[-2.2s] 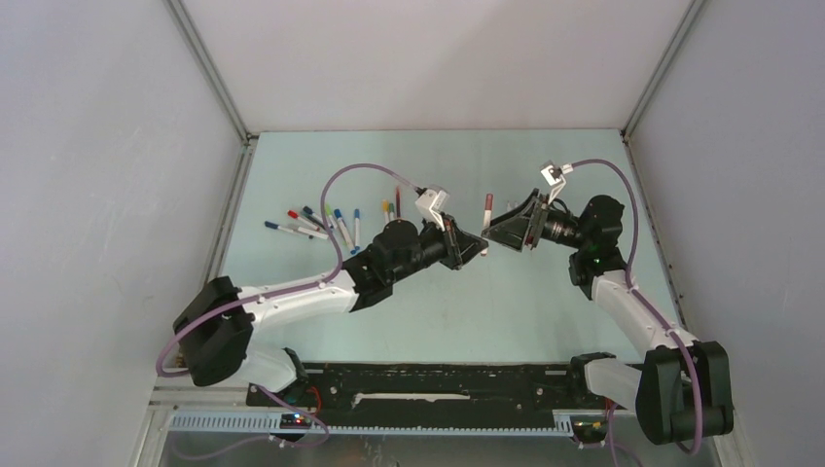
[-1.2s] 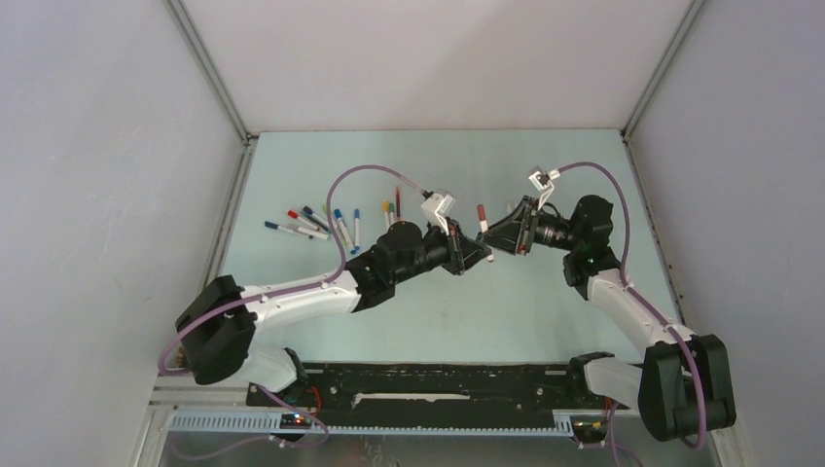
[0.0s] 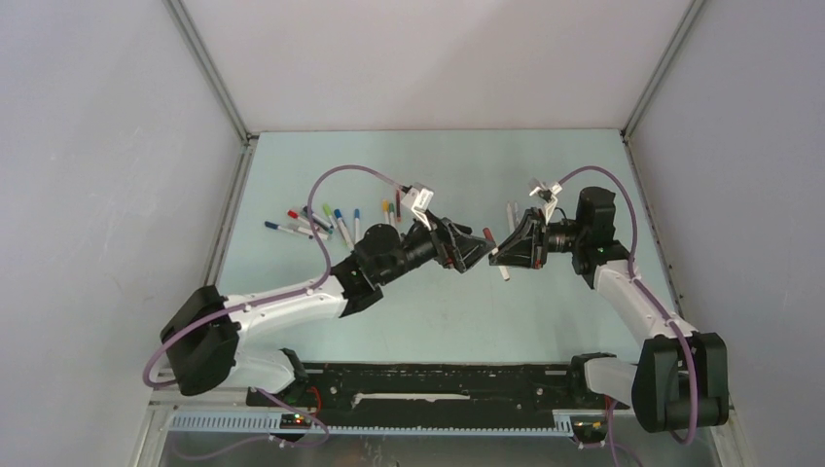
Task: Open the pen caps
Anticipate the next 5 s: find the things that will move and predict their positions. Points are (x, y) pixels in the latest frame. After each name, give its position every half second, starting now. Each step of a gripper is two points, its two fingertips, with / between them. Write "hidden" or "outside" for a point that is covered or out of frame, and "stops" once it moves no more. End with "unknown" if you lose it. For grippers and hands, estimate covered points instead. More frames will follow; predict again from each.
white marker with brown tip: (498, 257) (497, 256) (486, 245) (479, 240) (490, 251) (527, 228) (535, 226) (538, 226) stops
brown marker cap: (489, 236) hidden hidden hidden (408, 137) (439, 207) (458, 229) (460, 236) stops
robot's left gripper: (472, 230)/(494, 242) (491, 228)/(501, 233) (490, 225)/(491, 225) (470, 195)/(470, 195) (405, 112)/(405, 112) (445, 213)/(445, 213) (467, 233)/(468, 233) (459, 237)/(459, 237) (455, 236)/(460, 237) (449, 224)/(458, 226) (397, 242)/(417, 244)
robot's right gripper: (489, 257)/(489, 257) (488, 258)/(487, 258) (482, 258)/(482, 258) (469, 238)/(469, 238) (487, 245)/(487, 245) (522, 224)/(523, 224) (531, 224)/(532, 224) (532, 224)/(532, 224) (532, 224)/(533, 224) (536, 224)/(537, 224) (533, 216)/(534, 216)

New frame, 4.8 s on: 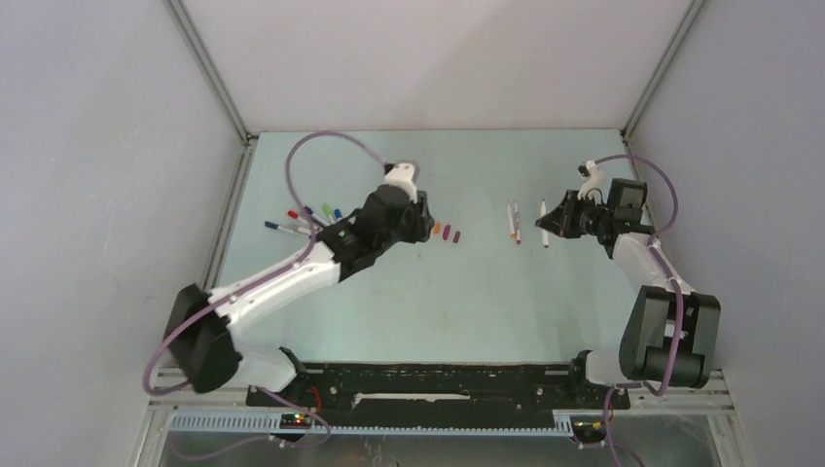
white marker with brown tip: (544, 223) (538, 217) (532, 222) (524, 228) stops
robot's left gripper: (419, 219)/(433, 221) (376, 238)/(409, 237) (373, 235)/(407, 232) (376, 235)/(409, 233) (381, 233)/(412, 231) (389, 212)/(420, 208) (394, 201)/(414, 200) (397, 188)/(405, 188) (397, 198)/(404, 198) (397, 202)/(403, 202) (395, 206)/(399, 207)

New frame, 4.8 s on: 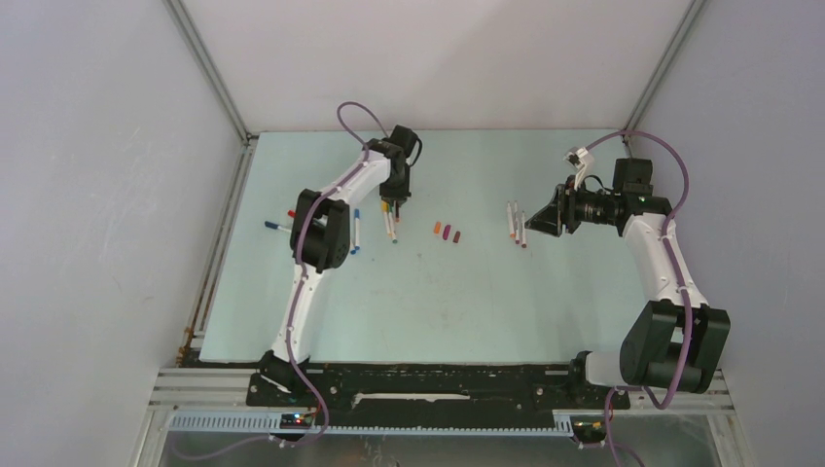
thin red pen: (398, 204) (398, 221) (399, 241) (406, 268) (405, 270) (409, 265) (434, 242) (458, 227) (468, 226) (483, 223) (494, 226)
clear pen cap: hidden hidden hidden hidden hidden (416, 239) (435, 216) (457, 197) (466, 196) (480, 193) (491, 196)
robot's left gripper: (395, 205)/(400, 205) (397, 209)/(399, 209) (399, 246)/(401, 246) (404, 266)/(409, 267) (408, 264)/(409, 265) (409, 265)/(409, 265) (441, 239)/(441, 239) (461, 228)/(461, 228) (472, 231)/(472, 231) (485, 225)/(485, 225) (499, 231)/(499, 231)
robot's right gripper: (526, 223)/(533, 217) (527, 223)/(534, 217) (527, 222)/(535, 216) (527, 222)/(535, 216) (527, 222)/(535, 216) (518, 232)/(523, 223) (513, 263)/(516, 241) (509, 270)/(509, 245) (499, 273)/(496, 250) (492, 264)/(491, 246) (489, 246)/(490, 240)

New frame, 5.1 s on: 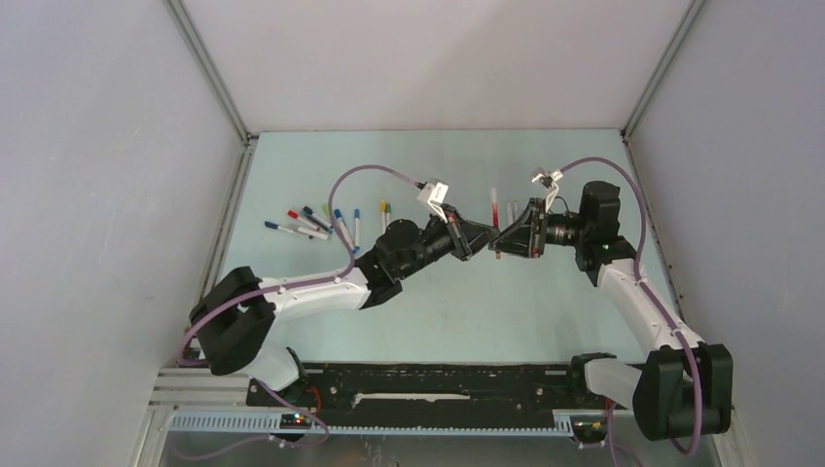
thin red pen: (496, 227) (498, 233) (498, 239) (497, 239) (494, 240) (497, 243) (548, 217) (562, 218) (561, 221) (551, 222) (541, 227)
robot's left gripper: (499, 230)/(499, 230) (481, 218)/(501, 228) (478, 209)/(500, 220) (497, 205)/(502, 208) (494, 202)/(495, 202) (422, 104)/(423, 104) (426, 199)/(426, 199) (447, 250)/(447, 250) (453, 251)/(454, 251) (469, 238)/(470, 239) (474, 242)/(474, 242)
robot's right gripper: (489, 244)/(489, 242) (491, 249)/(491, 248) (492, 254)/(492, 254) (491, 255)/(491, 254) (487, 253)/(487, 253) (488, 258)/(487, 258) (540, 227)/(541, 227) (556, 229)/(557, 229) (555, 233)/(555, 233) (548, 236)/(548, 236) (540, 239)/(541, 239)

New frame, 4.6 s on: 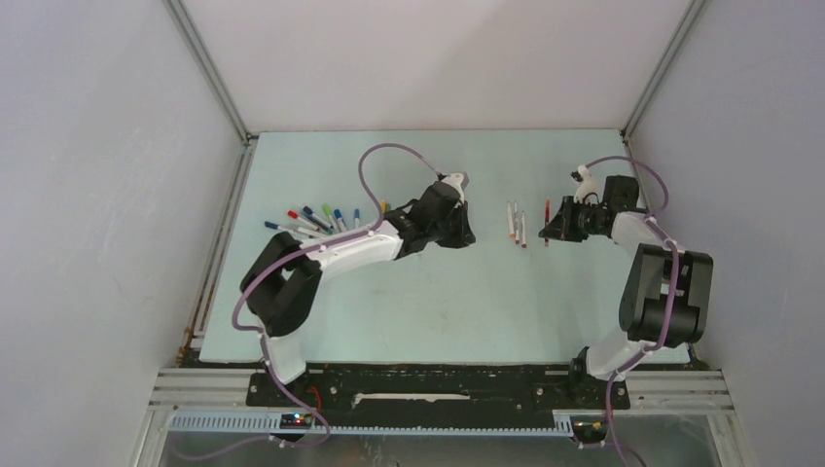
thin red pen: (547, 222) (538, 229) (530, 236) stops
robot's left gripper: (472, 239)/(473, 239) (472, 243)/(472, 243) (465, 245)/(467, 246) (460, 245)/(468, 246) (453, 236)/(469, 238) (390, 218)/(422, 223) (350, 218)/(383, 215) (374, 214)/(389, 213) (381, 220)/(386, 220) (387, 222)/(392, 222) (388, 227)/(393, 227)
robot's right gripper: (543, 234)/(543, 234) (540, 237)/(541, 237) (537, 241)/(540, 242) (536, 240)/(541, 242) (537, 227)/(542, 226) (539, 236)/(544, 231) (537, 238)/(544, 228) (530, 241)/(538, 229) stops

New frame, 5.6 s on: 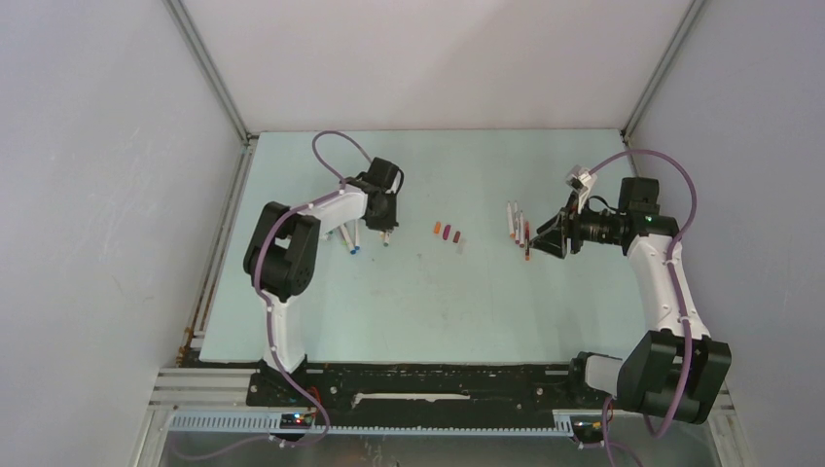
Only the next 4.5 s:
white marker with green cap: (388, 226) (412, 222) (436, 219) (462, 220) (488, 220) (498, 221) (497, 229) (495, 236) stops
robot's left gripper: (388, 229)/(390, 229) (388, 218)/(390, 218) (438, 226)/(439, 227) (483, 224)/(484, 224) (496, 225)/(498, 225) (500, 227)/(501, 227) (475, 200)/(493, 207) (488, 199)/(500, 204) (500, 208)/(500, 208) (505, 208)/(505, 208)
robot's right gripper: (529, 242)/(536, 231) (524, 246)/(530, 234) (513, 261)/(515, 245) (494, 254)/(497, 242) (489, 244)/(491, 240) (490, 240)/(490, 240) (490, 248)/(490, 248) (488, 256)/(488, 256) (488, 256)/(488, 256) (494, 255)/(493, 248)

